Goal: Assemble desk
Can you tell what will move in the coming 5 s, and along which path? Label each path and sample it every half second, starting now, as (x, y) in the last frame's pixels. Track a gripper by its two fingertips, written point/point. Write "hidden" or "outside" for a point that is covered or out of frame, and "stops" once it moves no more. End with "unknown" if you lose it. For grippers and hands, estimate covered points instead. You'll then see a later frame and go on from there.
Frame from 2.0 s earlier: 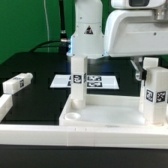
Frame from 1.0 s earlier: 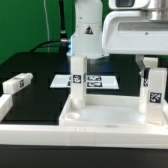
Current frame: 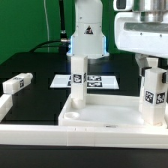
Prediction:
white desk leg: (155, 96) (155, 96) (155, 96) (155, 96) (154, 96) (150, 97) (149, 97) (149, 97) (151, 98) stops
white desk top: (114, 114) (114, 114) (114, 114) (113, 114) (112, 113) (110, 112) stops
gripper: (150, 78)/(162, 81) (142, 77)/outside (141, 78)/outside (141, 80)/outside (149, 79)/(165, 78) (145, 79)/(162, 79) (140, 79)/(155, 81) (142, 79)/(153, 82) (140, 77)/(161, 84) (140, 78)/outside (137, 81)/outside

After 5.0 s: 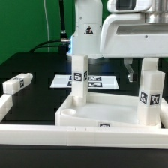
gripper: (137, 81)/outside (136, 82)/outside (145, 81)/(161, 80) (143, 80)/(159, 81) (145, 80)/(158, 82) (148, 79)/(156, 83) (144, 78)/(161, 85) (139, 78)/outside (138, 81)/outside (141, 82)/outside (148, 81)/(164, 81)

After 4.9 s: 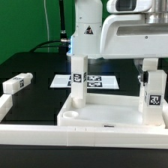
white desk leg: (154, 98) (146, 98) (136, 96) (141, 96) stops
white desk leg: (79, 77) (81, 75) (85, 73) (82, 73) stops
white desk top: (112, 113) (107, 111) (105, 109) stops
gripper: (148, 81)/(164, 81) (141, 81)/(157, 82) (130, 79)/(143, 83) (120, 67)/(150, 73) (89, 55)/(118, 59) (88, 56)/(117, 59) (32, 60)/(58, 63) (28, 62)/(53, 65) (9, 70)/(30, 74) (11, 71)/(31, 73) (10, 74)/(29, 75)

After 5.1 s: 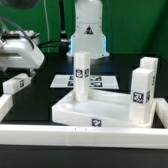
white desk leg: (17, 83) (17, 83) (17, 83) (17, 83) (17, 83) (17, 83) (18, 83) (20, 74) (23, 69) (31, 64) (25, 72)
gripper: (10, 74)/(29, 75) outside/(18, 75) outside/(16, 76) outside/(17, 77) (0, 77)/(19, 80) outside/(17, 85) (5, 85)/(13, 86) (7, 76)/(15, 77) (9, 68)/(18, 70) (17, 61)/(27, 63) (13, 62)/(24, 64)

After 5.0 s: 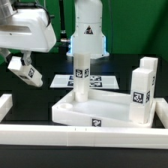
white desk leg: (25, 72) (38, 71) (31, 75) (56, 69) (58, 71) (61, 73) (64, 77) (65, 81) (65, 83) (64, 84) (63, 85)
white desk leg: (82, 73) (82, 73) (82, 73) (82, 73) (82, 73) (82, 73) (81, 73) (81, 73) (80, 73) (78, 73) (77, 73)
white desk leg: (147, 81) (147, 81) (147, 81) (147, 81) (147, 81) (147, 81) (147, 80) (147, 80) (145, 80) (143, 79) (142, 79)
gripper: (13, 62)/(24, 64) (29, 54)/(41, 55) (28, 52)/(41, 53) (48, 46)/(61, 47) (54, 47)/(67, 48) (56, 49)/(69, 50) (58, 54)/(71, 55) (61, 58)/(74, 60) (61, 62)/(74, 64) (53, 61)/(80, 65) (44, 49)/(75, 52)

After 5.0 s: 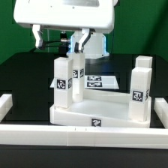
gripper: (44, 49)/(75, 52) (39, 52)/(70, 55) (45, 57)/(75, 59) (47, 59)/(77, 61) (46, 63)/(75, 65) (54, 63)/(67, 64) (55, 63)/(65, 65) (58, 63)/(61, 67) (58, 63)/(62, 68) (56, 63)/(73, 69) (52, 64)/(76, 67)

